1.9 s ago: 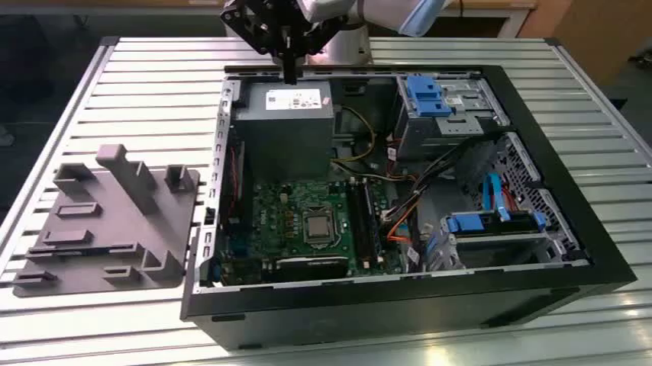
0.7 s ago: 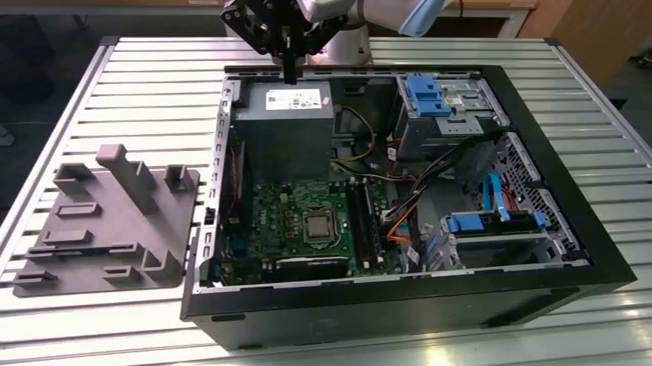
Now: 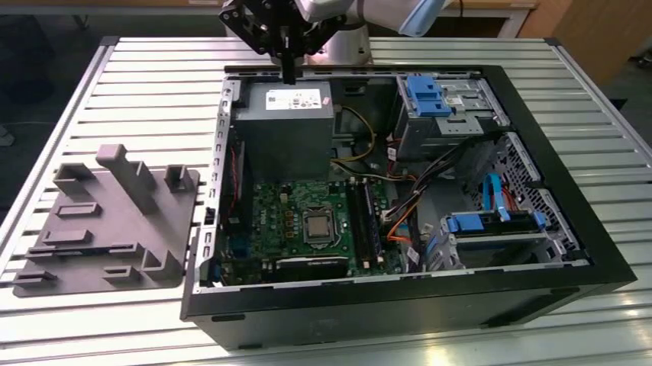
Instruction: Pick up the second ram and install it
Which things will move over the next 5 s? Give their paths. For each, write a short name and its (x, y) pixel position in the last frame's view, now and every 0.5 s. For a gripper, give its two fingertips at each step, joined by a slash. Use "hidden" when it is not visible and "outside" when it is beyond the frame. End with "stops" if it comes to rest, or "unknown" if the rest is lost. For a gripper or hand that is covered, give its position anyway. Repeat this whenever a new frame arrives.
gripper: (290, 83)/(290, 83) (289, 83)/(288, 83) (287, 83)/(286, 83) (284, 83)/(284, 83) (281, 83)/(281, 83) (279, 83)/(278, 83) (275, 83)/(275, 83) (273, 83)/(273, 83) (270, 83)/(270, 83) (267, 83)/(266, 83) (264, 84)/(264, 84)

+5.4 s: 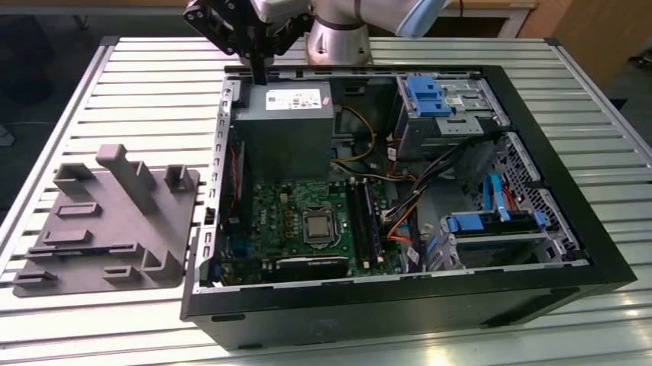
gripper: (262, 84)/(261, 84) (259, 84)/(258, 84) (255, 84)/(255, 84) (252, 84)/(251, 84) (248, 84)/(247, 84) (243, 84)/(243, 84) (239, 84)/(238, 84) (234, 84)/(234, 84) (230, 84)/(230, 84) (226, 85)/(225, 85) (222, 85)/(221, 85)

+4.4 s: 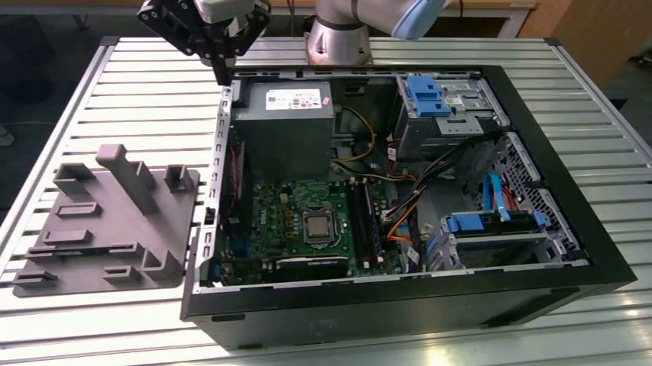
gripper: (227, 85)/(226, 85) (222, 85)/(222, 85) (219, 85)/(218, 85) (214, 85)/(214, 85) (210, 85)/(210, 85) (206, 85)/(206, 85) (202, 85)/(202, 85) (198, 85)/(198, 85) (195, 86)/(194, 86) (192, 86)/(192, 86) (190, 86)/(189, 86)

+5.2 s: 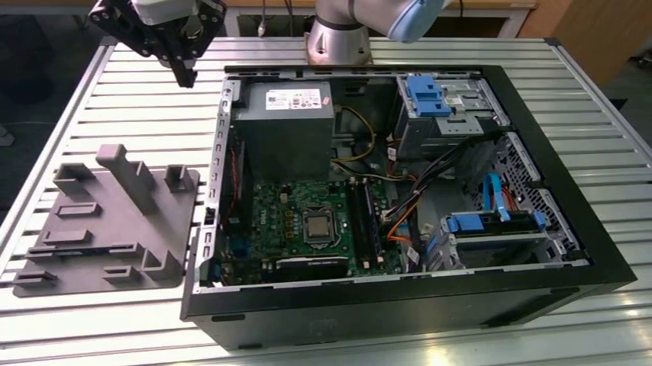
gripper: (189, 87)/(188, 87) (186, 87)/(185, 87) (183, 87)/(183, 87) (180, 87)/(179, 87) (177, 87)/(176, 87) (173, 87)/(173, 87) (170, 87)/(169, 87) (166, 87)/(166, 87) (162, 88)/(162, 88) (158, 88)/(158, 88) (155, 88)/(154, 88)

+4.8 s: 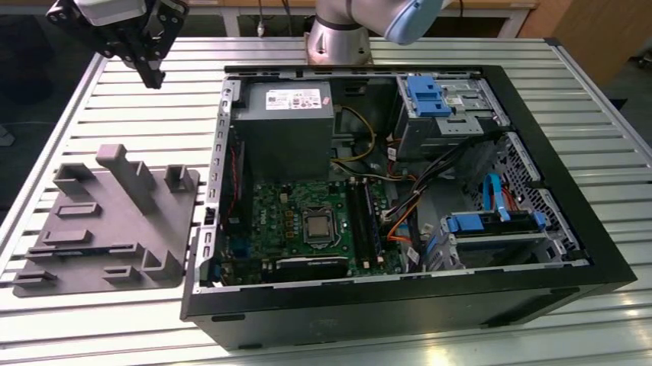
gripper: (156, 88)/(156, 88) (152, 88)/(152, 88) (149, 88)/(148, 88) (145, 88)/(144, 88) (141, 88)/(141, 88) (137, 88)/(137, 88) (134, 88)/(133, 88) (130, 89)/(129, 89) (126, 89)/(126, 89) (123, 89)/(122, 89) (119, 89)/(119, 89)

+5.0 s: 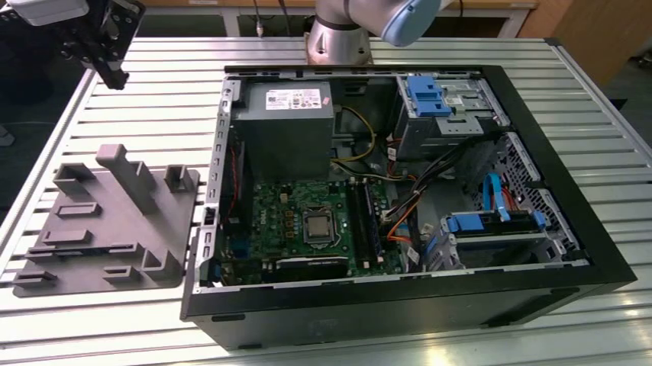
gripper: (119, 89)/(119, 89) (116, 89)/(116, 89) (113, 89)/(113, 89) (110, 89)/(109, 89) (107, 89)/(106, 89) (103, 89)/(103, 89) (100, 90)/(99, 90) (96, 90)/(96, 90) (93, 90)/(92, 90) (89, 90)/(89, 90) (86, 90)/(85, 90)

